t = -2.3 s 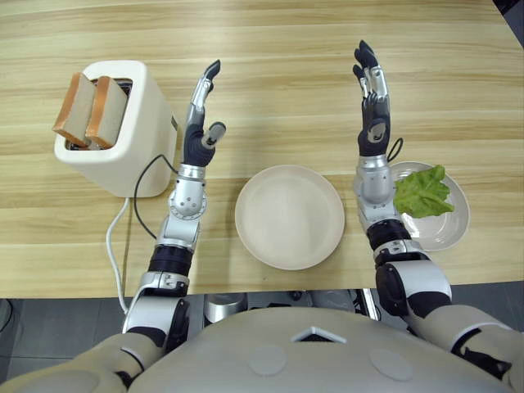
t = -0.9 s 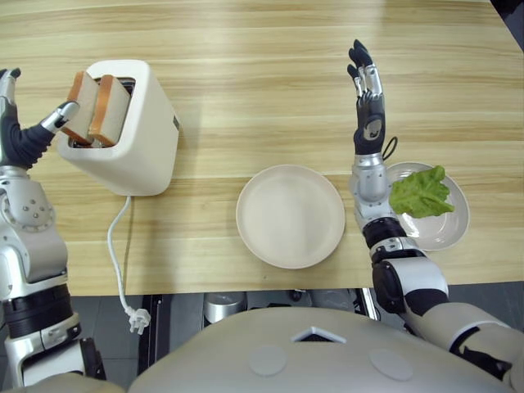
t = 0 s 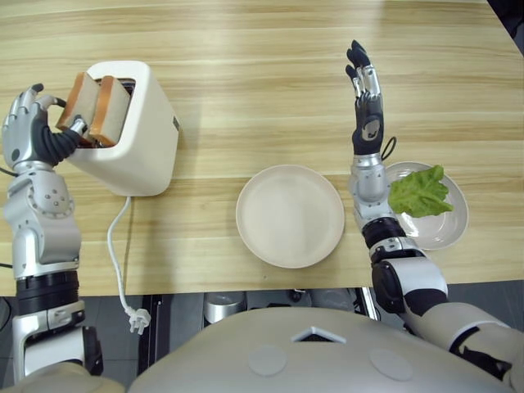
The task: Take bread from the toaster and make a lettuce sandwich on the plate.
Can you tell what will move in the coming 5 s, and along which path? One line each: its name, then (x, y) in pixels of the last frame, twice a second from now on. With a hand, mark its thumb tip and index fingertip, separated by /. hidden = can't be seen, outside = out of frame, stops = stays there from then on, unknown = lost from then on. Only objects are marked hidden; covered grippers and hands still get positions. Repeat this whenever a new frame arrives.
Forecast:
bread slice: (88, 118) (71, 91) (110, 57) (216, 121) (284, 200) (286, 228) (285, 223) stops
bread slice: (114, 119) (117, 118) (120, 118) (117, 122) (115, 129) (113, 131) (113, 131) (113, 131) (114, 130) (116, 127) (118, 124)
green lettuce leaf: (419, 193) (422, 194) (421, 196) (417, 194) (415, 192) (413, 192) (412, 191) (409, 190) (392, 173) (356, 177) (314, 200)
left robot hand: (83, 122)/(65, 103) (58, 83)/(41, 64) (91, 33)/(67, 23) (197, 94)/(188, 87) (270, 176)/(274, 168) (278, 205)/(282, 197) (278, 197)/(277, 180) (274, 185)/(270, 163) (261, 163)/(255, 135) (224, 138)/(210, 103) (175, 117)/(149, 72)
right robot hand: (373, 126)/(355, 42) (379, 127)/(366, 36) (423, 145)/(437, 63) (441, 181)/(469, 121) (427, 210)/(449, 162) (423, 214)/(443, 172) (431, 210)/(438, 185) (435, 202)/(434, 186) (416, 175)/(413, 159) (379, 171)/(373, 155) (337, 192)/(330, 176)

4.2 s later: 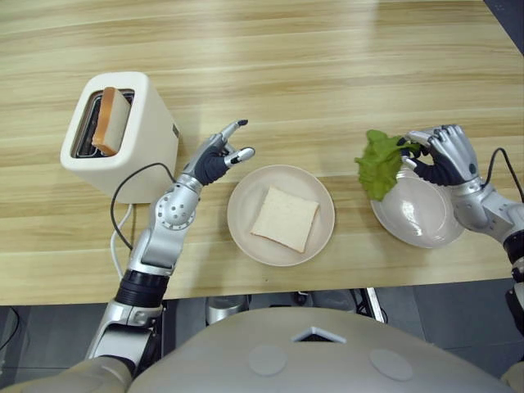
bread slice: (115, 129) (117, 125) (119, 122) (120, 120) stops
green lettuce leaf: (382, 163) (339, 186) (297, 209) (270, 223) (280, 219) (287, 222) stops
left robot hand: (254, 151)/(247, 121) (204, 130)/(186, 91) (155, 108)/(124, 60) (124, 97)/(88, 47) (113, 101)/(64, 56) (111, 108)/(61, 70) (119, 117)/(71, 82) (124, 119)/(94, 91) (120, 118)/(107, 95) (116, 110)/(107, 91) (70, 56)/(56, 29)
right robot hand: (404, 159)/(400, 142) (362, 179)/(356, 163) (321, 200)/(312, 184) (296, 216)/(287, 201) (301, 205)/(293, 192) (311, 216)/(303, 201) (323, 199)/(308, 161) (330, 183)/(314, 135) (333, 176)/(317, 126) (332, 173)/(317, 123) (331, 170)/(317, 118)

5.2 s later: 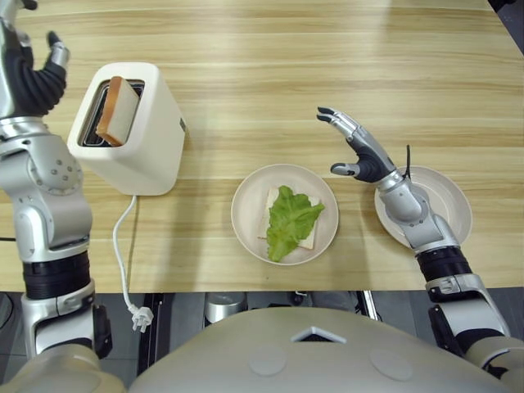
bread slice: (121, 119) (121, 119) (121, 119) (118, 120) (97, 80) (206, 99) (273, 198) (291, 208) (293, 218) stops
left robot hand: (52, 34)/(35, 5) (96, 74)/(61, 41) (139, 113)/(88, 77) (119, 119)/(99, 99) (88, 68)/(68, 50) (199, 75)/(193, 55) (276, 170)/(280, 162) (292, 181)/(296, 174) (296, 194)/(296, 186) stops
right robot hand: (331, 169)/(317, 116) (331, 168)/(317, 116) (331, 168)/(317, 116) (331, 168)/(316, 117) (334, 164)/(321, 111) (390, 120)/(387, 55) (420, 104)/(416, 38) (397, 113)/(393, 56) (371, 141)/(361, 76) (348, 231)/(302, 175) (323, 260)/(277, 220)

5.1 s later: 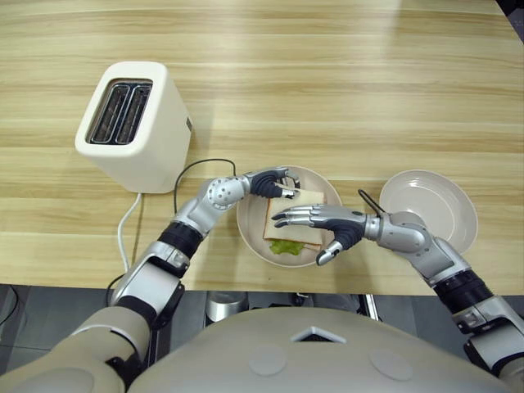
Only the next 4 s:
bread slice: (295, 220) (297, 222) (301, 213) (299, 197) (295, 180) (292, 162) (293, 150) (294, 139) (296, 127)
bread slice: (295, 217) (298, 218) (303, 206) (300, 190) (296, 172) (292, 154) (293, 141) (294, 127) (295, 114)
green lettuce leaf: (293, 223) (296, 223) (300, 217) (297, 201) (294, 182) (290, 164) (291, 151) (291, 138) (292, 125)
round beige plate: (290, 216) (294, 218) (297, 211) (296, 195) (294, 176) (292, 157) (293, 144) (294, 132) (296, 119)
left robot hand: (299, 194)/(298, 184) (305, 170)/(304, 142) (282, 163)/(276, 142) (275, 173)/(271, 157) (271, 188)/(271, 176) (267, 203)/(271, 195) (249, 176)/(263, 153) (231, 148)/(255, 110) (213, 120)/(246, 68)
right robot hand: (318, 262)/(274, 225) (314, 263)/(277, 228) (316, 238)/(294, 220) (316, 228)/(302, 216) (316, 221)/(306, 212) (316, 214)/(310, 208) (358, 177)/(339, 151) (400, 140)/(367, 94) (441, 103)/(395, 38)

